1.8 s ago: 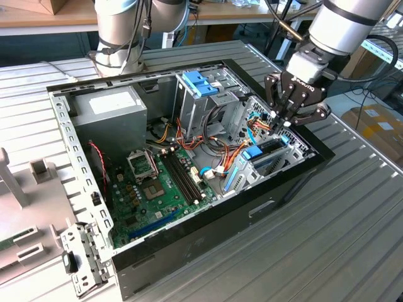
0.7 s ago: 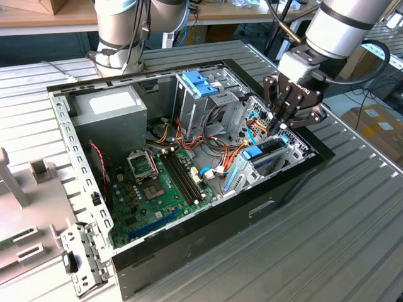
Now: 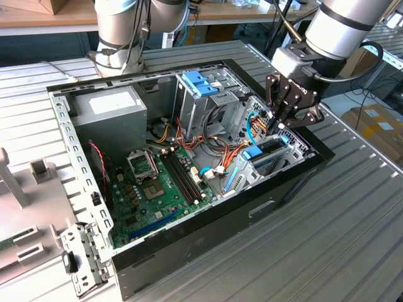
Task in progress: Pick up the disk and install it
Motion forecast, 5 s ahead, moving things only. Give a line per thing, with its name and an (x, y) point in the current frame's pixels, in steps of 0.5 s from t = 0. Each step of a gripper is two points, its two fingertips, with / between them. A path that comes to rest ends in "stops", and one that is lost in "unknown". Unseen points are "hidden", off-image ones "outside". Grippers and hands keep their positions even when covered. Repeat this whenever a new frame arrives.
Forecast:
gripper: (274, 129)/(276, 132) (273, 128)/(275, 131) (271, 126)/(273, 128) (276, 131)/(278, 134) (277, 132)/(279, 135) stops

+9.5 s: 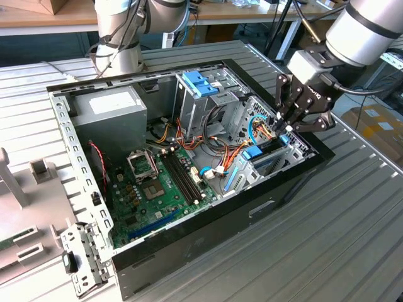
gripper: (279, 129)/(283, 134) (279, 133)/(279, 133) (278, 135)/(278, 135) (277, 137)/(277, 137) (277, 136)/(277, 137) (279, 134)/(279, 134) (282, 132)/(282, 132) (286, 128)/(286, 129) (289, 125)/(289, 126) (293, 123)/(293, 123) (294, 122)/(294, 122)

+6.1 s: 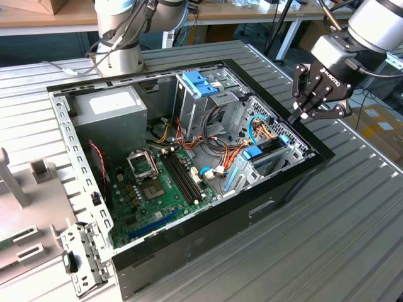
gripper: (296, 120)/(296, 120) (296, 120)/(296, 120) (296, 120)/(296, 120) (293, 116)/(299, 124) (292, 115)/(301, 125) (292, 112)/(301, 122) (291, 111)/(300, 121) (287, 111)/(296, 121) (282, 110)/(290, 121) (278, 110)/(286, 121) (275, 112)/(283, 122)

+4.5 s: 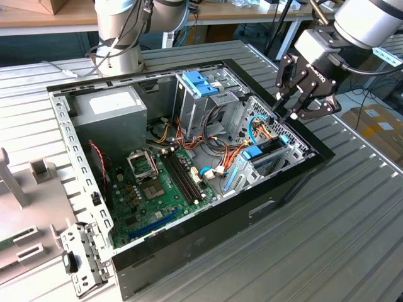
gripper: (278, 110)/(286, 121) (275, 112)/(283, 122) (272, 115)/(280, 125) (269, 117)/(277, 127) (270, 118)/(276, 126) (272, 121)/(274, 123) (272, 121)/(274, 123) (271, 122)/(273, 124) (269, 123)/(271, 125) (268, 124)/(270, 126) (266, 124)/(268, 127)

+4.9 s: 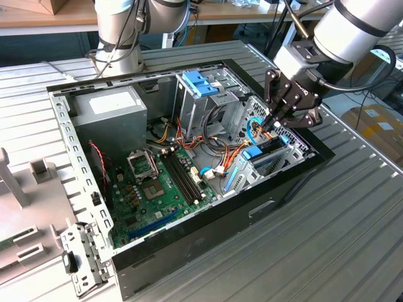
gripper: (267, 124)/(269, 127) (265, 125)/(267, 128) (263, 126)/(265, 128) (261, 127)/(263, 130) (259, 128)/(261, 130) (255, 129)/(257, 132) (253, 130)/(255, 133) (254, 130)/(256, 133) (258, 130)/(260, 132) (263, 132)/(265, 135) (266, 132)/(268, 135)

